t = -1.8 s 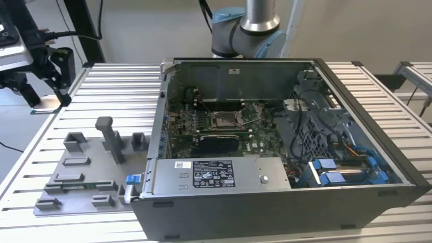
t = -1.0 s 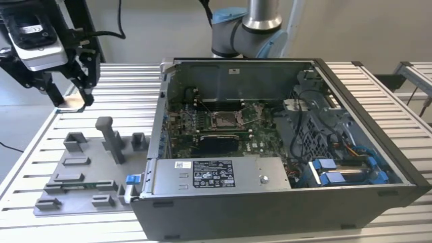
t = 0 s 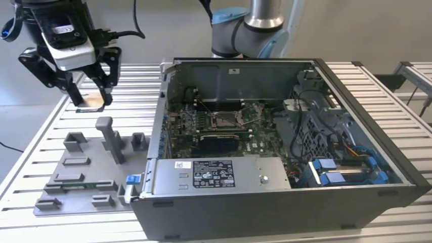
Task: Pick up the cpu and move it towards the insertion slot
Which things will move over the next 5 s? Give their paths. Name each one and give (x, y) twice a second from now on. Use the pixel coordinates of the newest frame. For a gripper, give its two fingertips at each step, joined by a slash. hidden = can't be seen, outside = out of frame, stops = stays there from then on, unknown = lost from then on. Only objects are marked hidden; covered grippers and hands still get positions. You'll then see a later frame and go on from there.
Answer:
square silver CPU: (91, 102) (100, 102) (110, 101) (120, 101) (130, 101) (141, 101) (153, 101) (165, 101) (178, 100) (189, 100) (200, 99)
black robot gripper: (78, 103)/(108, 103) (87, 103)/(117, 102) (97, 103)/(126, 102) (107, 103)/(136, 102) (116, 103)/(145, 101) (127, 102)/(156, 101) (139, 102)/(168, 101) (151, 102)/(180, 101) (163, 102)/(192, 101) (175, 102)/(203, 101) (186, 101)/(213, 101)

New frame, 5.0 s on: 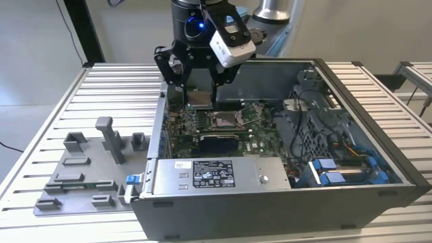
square silver CPU: (200, 99) (211, 99) (219, 99) (224, 99) (229, 98) (234, 98) (238, 97) (237, 95) (237, 92) (236, 89) (235, 88)
black robot gripper: (186, 101)/(213, 101) (197, 101)/(224, 100) (205, 101)/(233, 100) (210, 101)/(238, 100) (216, 100)/(243, 100) (221, 100)/(248, 99) (225, 99)/(252, 99) (224, 97)/(250, 96) (223, 94)/(249, 93) (223, 91)/(248, 90) (223, 90)/(248, 89)

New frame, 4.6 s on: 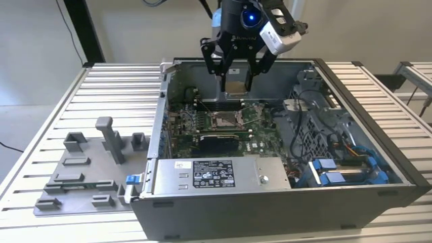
square silver CPU: (236, 88) (235, 88) (235, 88) (235, 87) (235, 86) (234, 83) (234, 81) (233, 77) (232, 74) (232, 71) (232, 67)
black robot gripper: (223, 90)/(248, 90) (223, 90)/(248, 89) (222, 90)/(247, 89) (222, 89)/(247, 89) (222, 88)/(247, 87) (222, 85)/(246, 85) (221, 83)/(245, 82) (221, 79)/(244, 79) (220, 76)/(243, 75) (220, 73)/(243, 72) (221, 70)/(243, 69)

